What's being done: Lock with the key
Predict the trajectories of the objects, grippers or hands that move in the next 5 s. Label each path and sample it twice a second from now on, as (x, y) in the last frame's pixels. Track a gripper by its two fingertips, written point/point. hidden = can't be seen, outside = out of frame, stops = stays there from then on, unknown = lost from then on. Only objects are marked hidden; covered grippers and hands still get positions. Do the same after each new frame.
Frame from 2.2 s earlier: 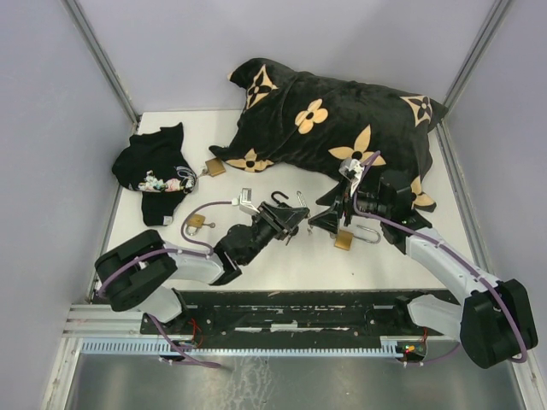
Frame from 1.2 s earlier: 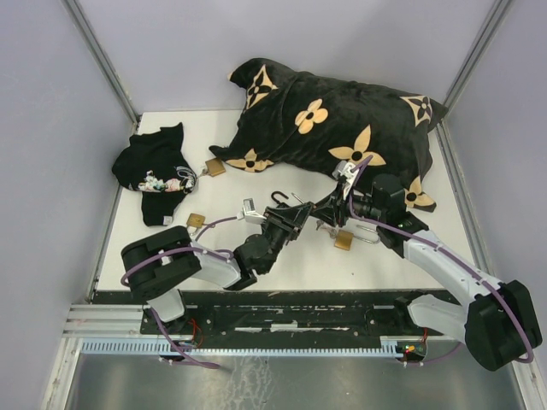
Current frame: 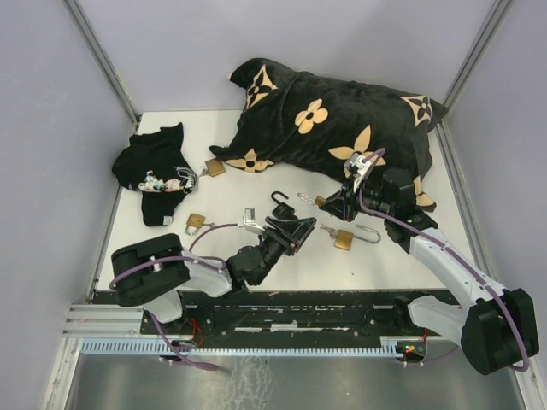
small brass padlock: (314, 200) (311, 208) (310, 217) (311, 220) (311, 223) (311, 225) (310, 226) (310, 231) (307, 236) stops
robot's left gripper: (313, 225)/(315, 218) (284, 233)/(290, 231) (279, 236)/(282, 231) (277, 227)/(278, 219) (281, 231)/(281, 220) (302, 225)/(301, 217) (306, 221)/(306, 217) (304, 224)/(304, 218) (305, 224)/(306, 223) (300, 224)/(301, 224) (296, 230)/(298, 231)
robot's right gripper: (321, 204)/(323, 202) (319, 211)/(320, 208) (318, 219)/(319, 216) (319, 223)/(320, 219) (320, 225)/(320, 221) (318, 229)/(319, 225) (318, 229)/(318, 225) (318, 233)/(318, 229) (317, 240)/(317, 236) (312, 238)/(311, 235) (312, 237)/(312, 234)

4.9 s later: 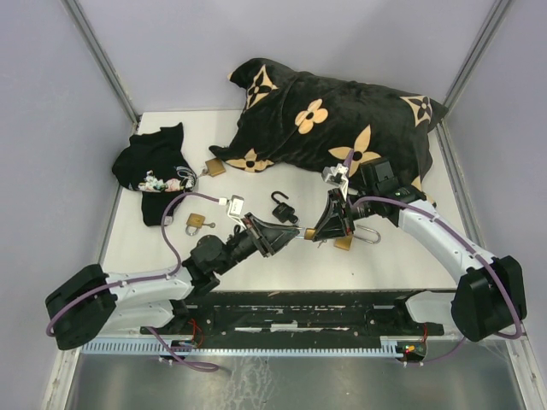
robot's left gripper: (296, 229)/(299, 230) (297, 233)/(300, 236) (300, 240)/(301, 240) (300, 242)/(300, 242) (300, 237)/(300, 237) (301, 235)/(301, 235) (303, 235)/(303, 235) (297, 231)/(297, 233) (299, 236)/(300, 237) stops

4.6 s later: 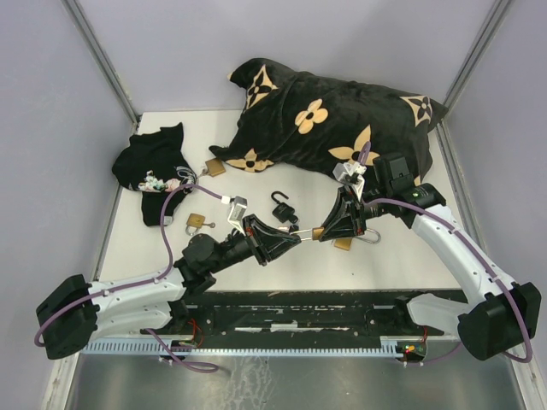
robot's left gripper: (300, 238)/(301, 238) (299, 235)/(299, 237) (299, 235)/(299, 236) (299, 235)/(299, 235) (302, 236)/(302, 236) (307, 237)/(307, 237) (311, 232)/(311, 232) (312, 234)/(312, 234) (315, 240)/(315, 240) (321, 255)/(321, 255) (298, 251)/(300, 256)

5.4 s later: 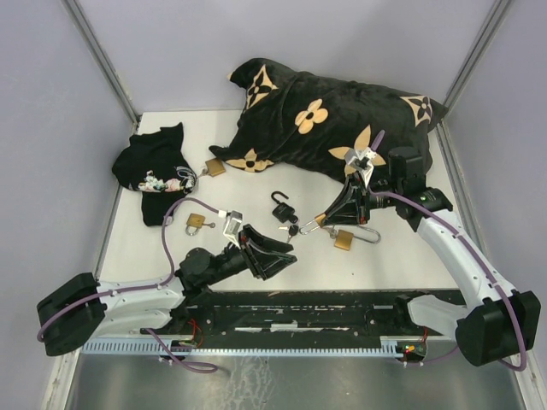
small brass padlock: (315, 223) (315, 225) (314, 228) (312, 230) (311, 230) (312, 230) (289, 227) (251, 222) (259, 230) (278, 245) (292, 255)
small silver keys: hidden hidden hidden hidden hidden hidden hidden (244, 207) (268, 219) (291, 237) (309, 253)
robot's left gripper: (293, 246)/(296, 256) (305, 229)/(309, 236) (310, 232)/(310, 232) (309, 239)/(309, 239) (293, 230)/(298, 240) (304, 232)/(309, 241) (300, 236)/(300, 236) (242, 225)/(242, 225) (264, 242)/(264, 242) (283, 256)/(283, 256) (286, 258)/(286, 258)
robot's right gripper: (322, 220)/(321, 217) (322, 221)/(321, 218) (320, 224)/(319, 222) (313, 227)/(312, 224) (317, 225)/(316, 222) (317, 225)/(316, 222) (318, 231)/(315, 216) (320, 224)/(324, 207) (319, 233)/(321, 212) (312, 254)/(308, 235) (308, 254)/(305, 243)

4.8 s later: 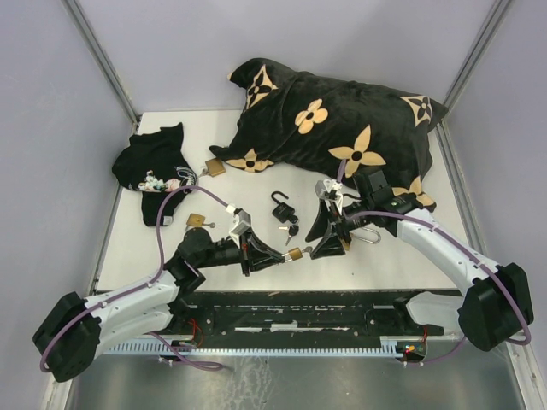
small brass padlock: (291, 255) (292, 254) (292, 252) (291, 249) (289, 251) (291, 251) (284, 247) (262, 239) (239, 232) (234, 235) (230, 236)
small silver keys: (308, 250) (309, 252) (309, 248) (308, 248) (307, 251) (310, 252) (312, 250) (306, 245) (297, 241) (274, 235) (254, 229)
robot's left gripper: (285, 258)/(285, 258) (287, 257)/(287, 257) (287, 254)/(287, 254) (276, 244)/(276, 244) (278, 251)/(278, 251) (284, 249)/(284, 249) (285, 247)/(285, 247) (275, 240)/(275, 240) (235, 233)/(235, 233) (226, 236)/(227, 235) (208, 241)/(217, 233)
robot's right gripper: (310, 256)/(305, 240) (306, 251)/(305, 244) (306, 246)/(306, 246) (313, 236)/(313, 236) (313, 250)/(310, 231) (306, 253)/(304, 241) (307, 246)/(307, 246) (312, 234)/(312, 234) (289, 236)/(289, 236) (243, 217)/(244, 217) (230, 221)/(237, 218)

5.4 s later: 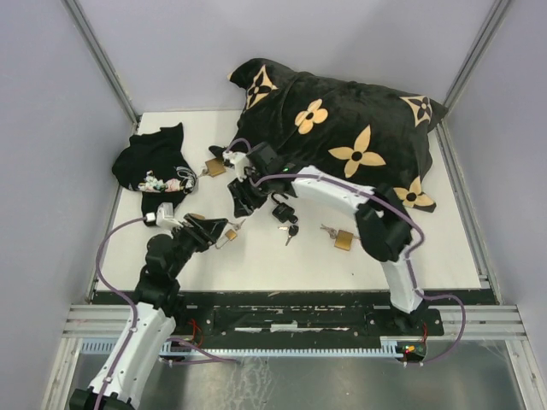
black padlock with keys: (285, 214) (285, 214) (285, 214) (285, 214) (285, 214) (285, 214) (285, 214) (285, 215) (287, 215) (289, 218) (293, 221)
robot's left gripper: (217, 225)/(225, 220) (238, 223)/(247, 220) (244, 213)/(255, 207) (254, 210)/(265, 201) (255, 210)/(268, 198) (265, 216)/(275, 208) (271, 218)/(280, 210) (277, 216)/(284, 209) (280, 214)/(285, 210) (284, 214)/(287, 211) (287, 211)/(290, 210)
robot's right gripper: (237, 214)/(246, 205) (308, 210)/(314, 195) (331, 204)/(338, 193) (330, 207)/(337, 198) (326, 206)/(334, 199) (294, 204)/(304, 203) (287, 206)/(297, 206) (288, 207)/(291, 208) (288, 209)/(291, 210) (290, 209)/(293, 210) (305, 181)/(310, 182)

